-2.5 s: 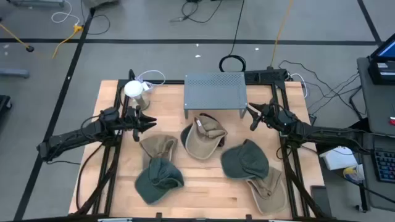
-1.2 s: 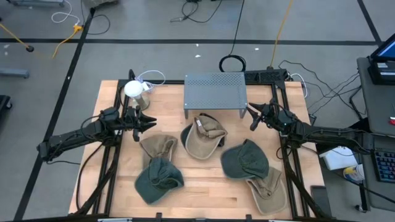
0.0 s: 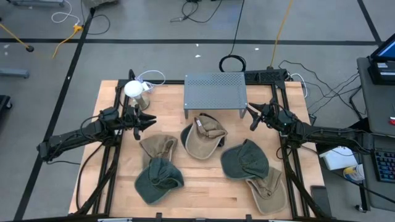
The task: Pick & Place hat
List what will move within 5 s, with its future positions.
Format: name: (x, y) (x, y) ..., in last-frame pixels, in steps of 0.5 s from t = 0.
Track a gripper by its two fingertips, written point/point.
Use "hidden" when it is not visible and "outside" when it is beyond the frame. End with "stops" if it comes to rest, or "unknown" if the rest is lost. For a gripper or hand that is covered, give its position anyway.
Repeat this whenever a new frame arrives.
robot's left gripper: (157, 119)/(157, 122) (157, 119)/(157, 122) (155, 115)/(154, 118) (150, 107)/(150, 111) (145, 116)/(145, 119) (129, 140)/(132, 142) (125, 154)/(129, 156) (126, 159)/(133, 164) (134, 172)/(140, 176) (137, 175)/(143, 180) (141, 179)/(143, 181)
robot's right gripper: (246, 109)/(249, 106) (246, 109)/(249, 106) (246, 109)/(248, 105) (245, 109)/(247, 106) (245, 110)/(246, 108) (244, 110)/(246, 108) (242, 116)/(243, 114) stops

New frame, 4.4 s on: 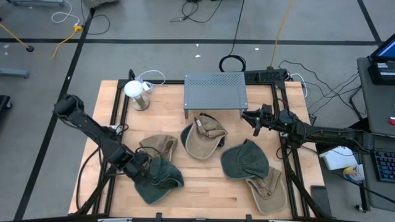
dark green baseball cap: (159, 181) (162, 179) (165, 177) (168, 175) (167, 143) (161, 107) (156, 76) (178, 59) (198, 55) (212, 57) (229, 64)
robot's left gripper: (136, 175)/(142, 179) (140, 179)/(143, 181) (146, 182)/(146, 182) (149, 176)/(149, 176) (153, 152)/(153, 152) (155, 119)/(155, 119) (153, 91)/(153, 91) (166, 74)/(166, 74) (189, 66)/(189, 67) (198, 70)/(198, 70) (202, 74)/(202, 74)
robot's right gripper: (242, 117)/(243, 114) (242, 117)/(243, 114) (242, 115)/(243, 112) (243, 112)/(243, 110) (247, 107)/(247, 105) (248, 106)/(248, 103) (247, 94)/(249, 86) (243, 81)/(245, 72) (231, 80)/(236, 68) (231, 79)/(236, 68) (235, 71)/(235, 71)

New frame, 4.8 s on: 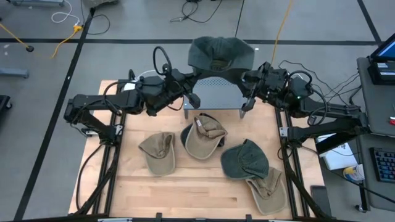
dark green baseball cap: (221, 58) (241, 73) (262, 88) (277, 117) (272, 126) (263, 122) (258, 121) (252, 121) (248, 113) (234, 93) (222, 76)
robot's left gripper: (201, 73)/(201, 73) (209, 85)/(211, 89) (210, 98)/(207, 101) (207, 95)/(204, 97) (221, 100)/(217, 99) (227, 111)/(223, 109) (228, 113)/(224, 112) (225, 117)/(223, 117) (216, 107)/(216, 107) (196, 83)/(196, 83) (194, 73)/(194, 73)
robot's right gripper: (233, 75)/(235, 71) (243, 70)/(243, 69) (262, 80)/(262, 80) (284, 108)/(284, 108) (272, 104)/(272, 104) (267, 99)/(267, 99) (259, 99)/(259, 99) (252, 97)/(252, 95) (248, 89)/(246, 83) (265, 89)/(261, 78) (260, 88)/(259, 77)

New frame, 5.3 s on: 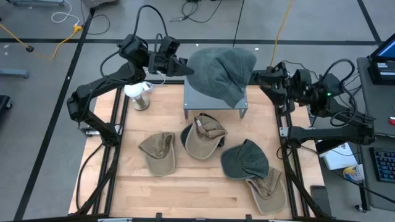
dark green baseball cap: (221, 75) (225, 77) (225, 75) (227, 76) (229, 79) (229, 83) (229, 88) (229, 88) (223, 84) (213, 86) (207, 87)
robot's left gripper: (193, 73)/(193, 73) (200, 78)/(200, 78) (201, 77)/(201, 77) (200, 78)/(200, 78) (202, 79)/(202, 79) (203, 80)/(203, 80) (198, 88)/(195, 89) (186, 95)/(184, 96) (174, 96)/(173, 99) stops
robot's right gripper: (260, 84)/(259, 74) (253, 81)/(249, 78) (249, 89)/(244, 86) (252, 86)/(248, 83) (259, 90)/(253, 87) (255, 85)/(253, 85) (253, 79)/(253, 79) (248, 73)/(248, 73) (222, 70)/(222, 70) (207, 70)/(207, 70) (203, 70)/(203, 70)

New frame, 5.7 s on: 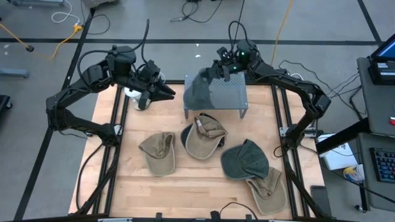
robot's right gripper: (201, 73)/(201, 73) (201, 75)/(201, 75) (205, 72)/(205, 72) (214, 72)/(214, 72) (215, 69)/(216, 69) (224, 66)/(228, 64) (238, 83)/(242, 79) (238, 112)/(239, 107) (234, 130)/(234, 124) (236, 148)/(237, 140) (244, 173)/(246, 164)

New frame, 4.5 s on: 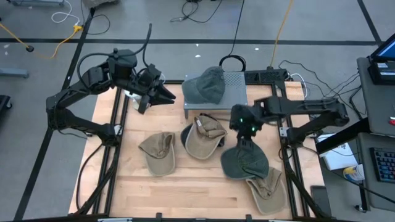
dark green baseball cap: (245, 161) (245, 161) (245, 161) (245, 157) (247, 148) (248, 139) (244, 126) (237, 110) (228, 108) (216, 115) (204, 121)
robot's left gripper: (175, 99)/(174, 103) (175, 100)/(174, 104) (175, 100)/(174, 104) (173, 104)/(172, 107) (172, 105)/(171, 109) (173, 103)/(172, 107) (174, 99)/(173, 103) (176, 91)/(176, 96) (179, 87)/(178, 91) (177, 91)/(174, 96) (178, 92)/(171, 102)
robot's right gripper: (236, 148)/(237, 140) (244, 173)/(246, 164) (241, 187)/(241, 177) (240, 180)/(241, 170) (238, 173)/(238, 173) (243, 153)/(244, 153) (251, 128)/(251, 128) (245, 111)/(245, 111) (239, 105)/(238, 104) (256, 115)/(256, 114) (232, 119)/(232, 119)

